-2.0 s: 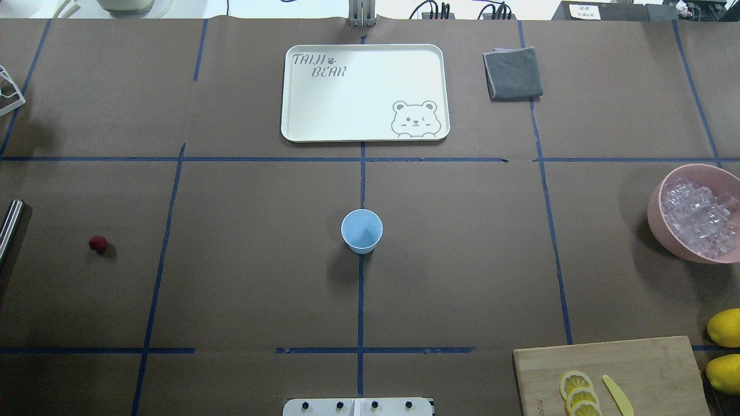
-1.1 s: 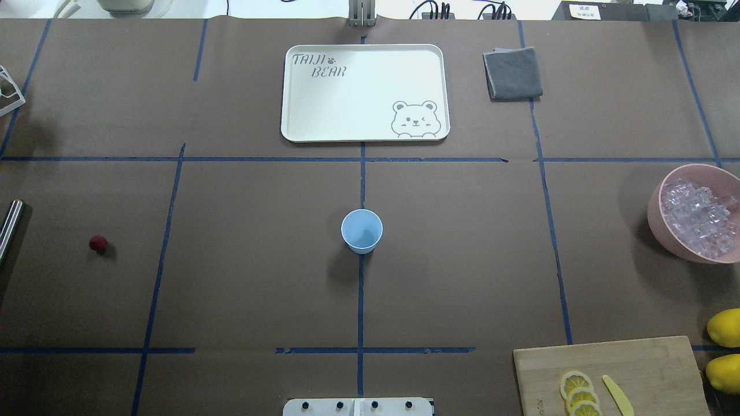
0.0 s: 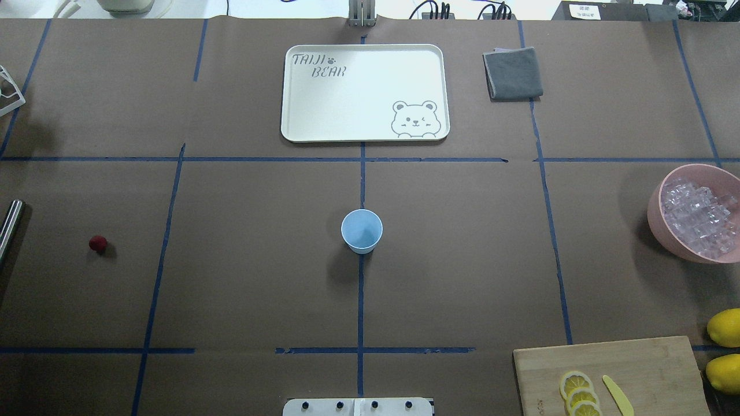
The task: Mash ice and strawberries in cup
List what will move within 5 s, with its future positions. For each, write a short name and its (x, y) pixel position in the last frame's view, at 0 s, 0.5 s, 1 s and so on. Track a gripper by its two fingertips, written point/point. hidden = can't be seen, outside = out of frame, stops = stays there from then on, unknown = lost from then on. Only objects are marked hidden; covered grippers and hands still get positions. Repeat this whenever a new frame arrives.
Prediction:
clear ice cube: (702, 230) (702, 230) (702, 230) (702, 230) (702, 230) (702, 230) (702, 230) (700, 230) (679, 220) (592, 211) (462, 215)
robot's right gripper: outside (738, 226)/outside (707, 228)/outside (694, 232)/(735, 248) (688, 231)/(726, 245) (686, 229)/(723, 242) (687, 230)/(716, 241) (691, 230)/(705, 236) (677, 217)/(691, 222) (584, 201)/(597, 208) (453, 209)/(466, 217)

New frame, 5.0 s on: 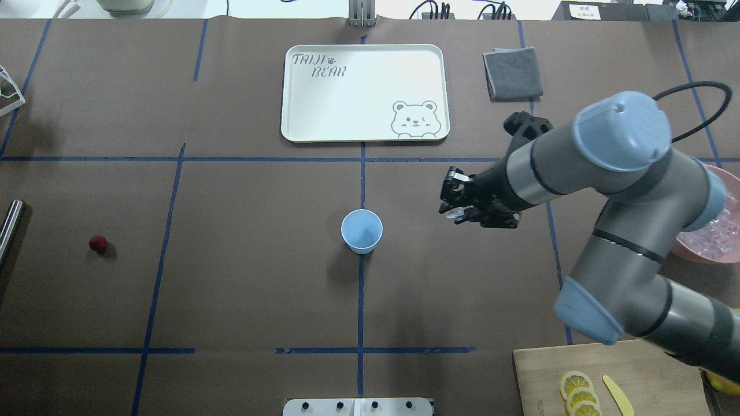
clear ice cube: (456, 215) (383, 217) (367, 225) (363, 232) (361, 239) stops
robot's right gripper: (447, 209)/(460, 218) (368, 212)/(380, 221) (357, 221)/(369, 230) (354, 222)/(368, 233) (346, 204)/(384, 233) (436, 173)/(475, 204) (584, 166)/(622, 192) (695, 193)/(736, 193) (722, 217)/outside (717, 228)/outside (705, 233)/(737, 216)

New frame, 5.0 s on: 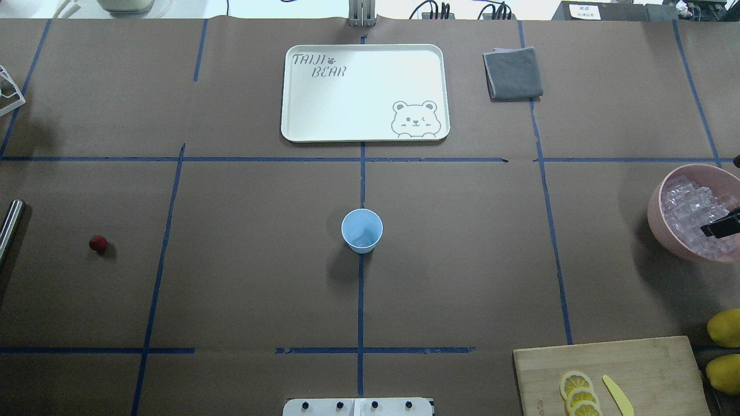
clear ice cube: (718, 223) (718, 223) (718, 223) (718, 223) (722, 216) (725, 208) (701, 201) (563, 183) (457, 203) (371, 222) (362, 231)
robot's right gripper: (705, 233)/(737, 216) (707, 231)/(736, 215) (709, 226)/(735, 212) (711, 226)/(733, 214) (716, 219)/(725, 214) (724, 209)/(733, 204) (683, 194)/(694, 191) (557, 186)/(569, 188) (422, 207)/(434, 212) (362, 219)/(372, 225) (354, 222)/(372, 231)

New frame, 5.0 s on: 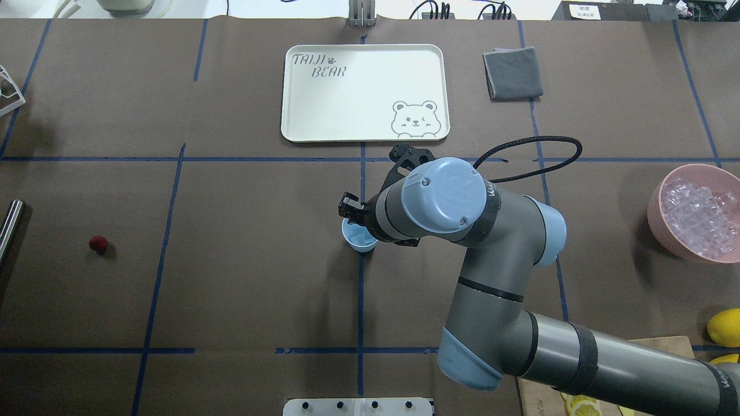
clear ice cube: (689, 211) (689, 211) hidden (689, 211) (689, 211) (689, 211) (689, 211) (689, 211) (689, 211) (689, 211) (664, 208)
robot's right gripper: (354, 222)/(373, 231) (367, 207)/(400, 223) (481, 211)/(526, 216) (610, 214)/(661, 203) (703, 211)/outside (703, 211)/outside (697, 211)/(735, 195) (688, 208)/(724, 193) (685, 212)/(720, 197) (684, 215)/(715, 203) (690, 212)/(701, 206)

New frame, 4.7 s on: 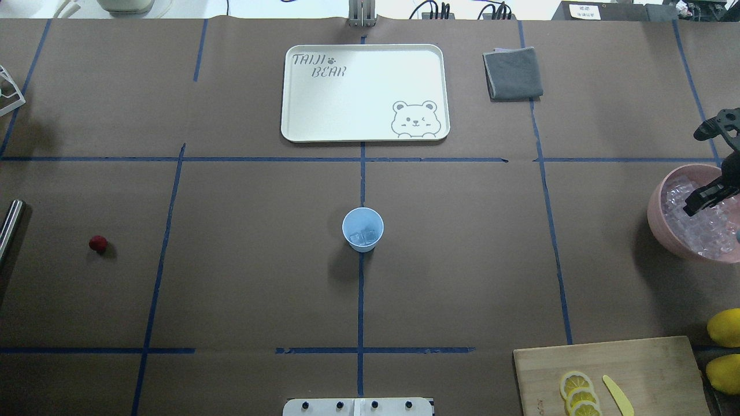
clear ice cube: (689, 211) (641, 205) (592, 199) (526, 200) (415, 221) (361, 229) stops
robot's left gripper: outside outside outside outside outside outside outside outside outside outside/(29, 241) (52, 238)/(96, 240)
robot's right gripper: (685, 215)/(711, 204) (689, 207)/(698, 203) (647, 194)/(657, 192) (513, 199)/(524, 201) (386, 221)/(396, 225) (358, 224)/(369, 228) (352, 223)/(374, 232) (367, 208)/(413, 226) (459, 204)/(508, 218) (567, 205)/(618, 211) (669, 212)/(720, 210)

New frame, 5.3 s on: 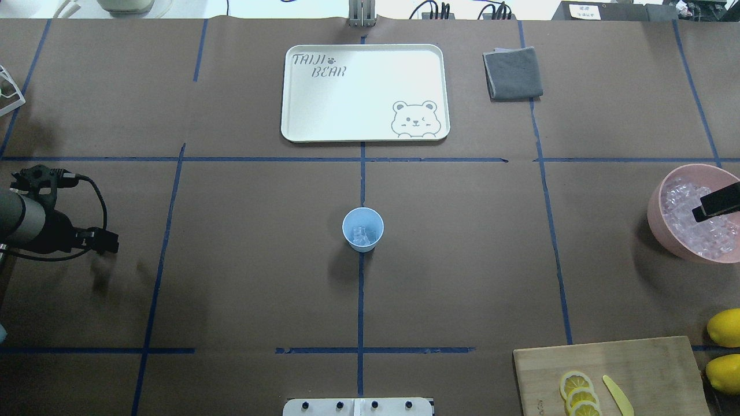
red strawberry: (98, 244) hidden hidden (98, 244) (103, 243) (148, 230) (252, 227) (330, 225) (347, 227) (363, 230) (368, 236)
robot's left gripper: (73, 246)/(116, 247) (84, 249)/(127, 250) (83, 245)/(126, 246) (82, 242)/(122, 243) (100, 242)/(115, 242) (144, 228)/(158, 228) (259, 218)/(273, 215) (333, 227)/(347, 223) (347, 227)/(361, 224) (356, 226)/(371, 223) (347, 228)/(380, 221)
robot's right gripper: (695, 218)/outside (701, 219)/outside (704, 216)/outside (703, 214)/outside (703, 214)/outside (703, 214)/outside (708, 213)/outside (715, 213)/outside stops

